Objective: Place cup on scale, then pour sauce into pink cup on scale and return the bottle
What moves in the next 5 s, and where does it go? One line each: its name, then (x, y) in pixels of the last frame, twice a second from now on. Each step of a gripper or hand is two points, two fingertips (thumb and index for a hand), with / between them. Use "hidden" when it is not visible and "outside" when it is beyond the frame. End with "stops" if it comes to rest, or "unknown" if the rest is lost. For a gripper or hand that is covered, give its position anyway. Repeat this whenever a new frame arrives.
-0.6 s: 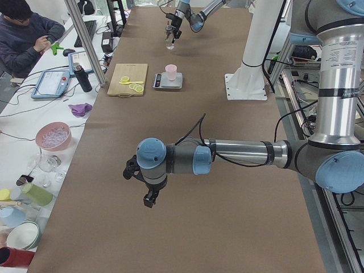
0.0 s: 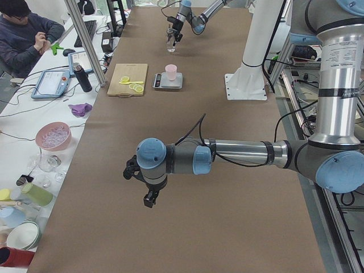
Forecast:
hand on the left: (44, 34)/(45, 38) (46, 35)/(48, 39) (47, 36)/(50, 40) (48, 37)/(51, 41) stops
robot's right gripper: (173, 47)/(167, 45) (173, 49)/(168, 46) (174, 49)/(169, 46) (174, 49)/(169, 46) (176, 49)/(168, 45) (178, 47)/(170, 43) (182, 41)/(175, 37) (177, 32)/(173, 27) (175, 20)/(174, 15) (172, 15)/(172, 11) (169, 15)/(170, 12)

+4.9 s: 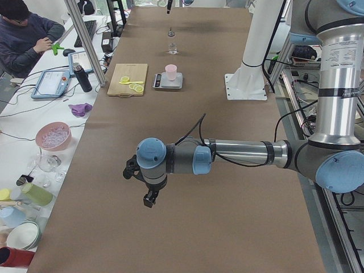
robot's left gripper: (153, 202)/(163, 182) (153, 202)/(163, 183) (154, 203)/(164, 183) (154, 203)/(164, 183) (154, 204)/(164, 184) (155, 204)/(165, 184) (155, 204)/(165, 184) (156, 207)/(166, 187) stops
robot's right gripper: (168, 15)/(170, 12) (171, 12)/(171, 7) (175, 7)/(175, 2) (178, 8)/(178, 2) (179, 8)/(180, 3) stops

